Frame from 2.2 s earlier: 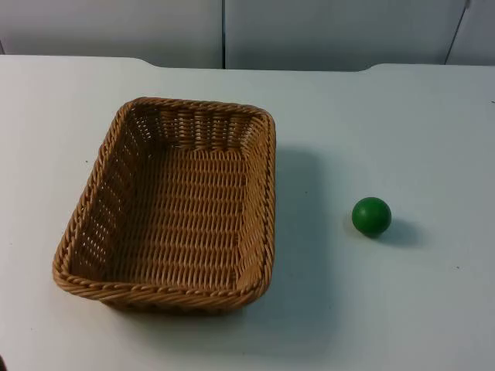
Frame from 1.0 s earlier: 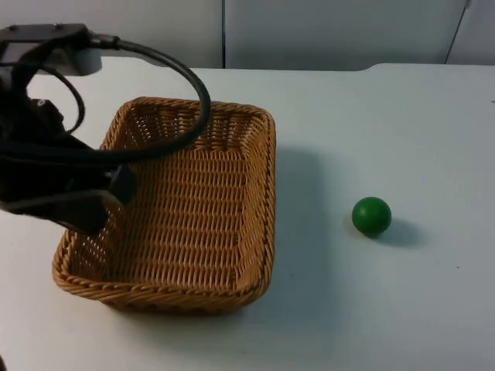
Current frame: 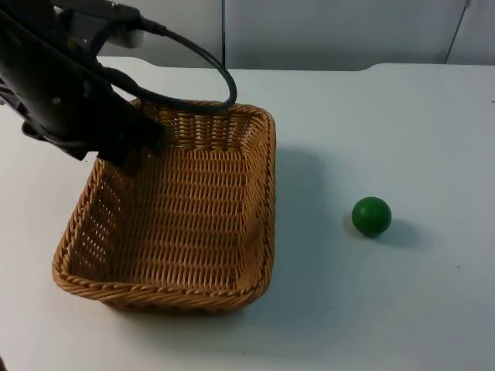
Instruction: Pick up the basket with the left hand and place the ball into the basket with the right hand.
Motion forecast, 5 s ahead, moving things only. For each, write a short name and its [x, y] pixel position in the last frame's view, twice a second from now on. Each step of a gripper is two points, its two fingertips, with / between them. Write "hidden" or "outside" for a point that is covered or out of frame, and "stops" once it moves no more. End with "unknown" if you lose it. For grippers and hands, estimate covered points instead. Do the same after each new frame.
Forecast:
brown wicker basket: [176, 207] [164, 209] [171, 190] [183, 165] [180, 155] [183, 153] [181, 156] stops
robot's left gripper: [99, 158]/[141, 172] [86, 186]/[125, 198] [96, 197]/[109, 198] [115, 163]/[126, 161] [103, 150]/[113, 145] stops

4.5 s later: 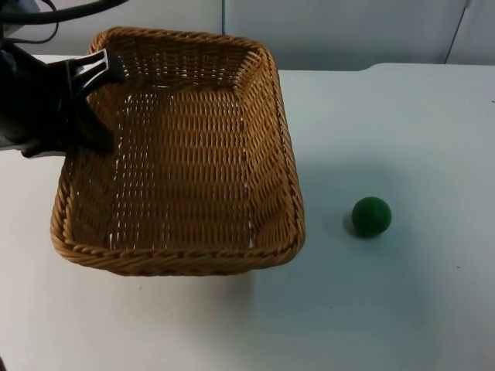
brown wicker basket: [180, 156] [180, 156] [179, 155] [179, 155] [179, 155] [179, 155] [179, 155] [179, 155] [179, 155] [172, 150] [172, 150]
green ball: [371, 216] [371, 216] [371, 216] [371, 216] [371, 216] [371, 216] [363, 217] [350, 212] [340, 185] hidden [247, 22]
robot's right gripper: outside outside [412, 150]/[450, 145] [369, 197]/[413, 190] [355, 201]/[398, 193] [352, 210]/[394, 202] [347, 210]/[388, 203] [321, 222]/[360, 212] [321, 197]/[349, 191] outside [242, 7]/[269, 7]

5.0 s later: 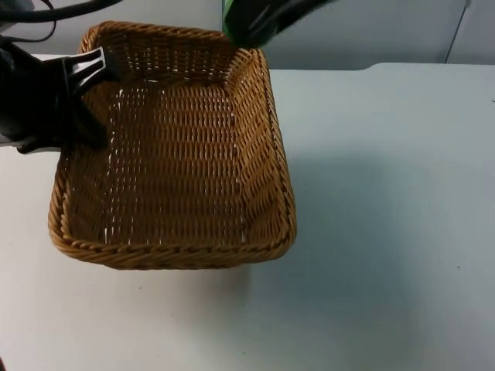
brown wicker basket: [172, 150] [194, 171] [210, 188] [210, 189] [210, 189] [193, 175] [207, 205] [212, 213] stops
green ball: [247, 22] [219, 85] [198, 141] [211, 152] [218, 153] [199, 144] [226, 180] [255, 213] [237, 220] [226, 220] [239, 222]
robot's left gripper: [101, 144]/[110, 140] [116, 157]/[125, 153] [134, 173]/[143, 168] [134, 173]/[143, 168] [134, 173]/[143, 168] [120, 159]/[129, 154] [138, 209]/[146, 205] [131, 190]/[178, 165] [82, 143]/[87, 138] outside outside
robot's right gripper: [242, 7]/[269, 7] [180, 135]/[203, 125] [181, 150]/[203, 139] [195, 157]/[228, 142] outside outside outside outside outside outside outside

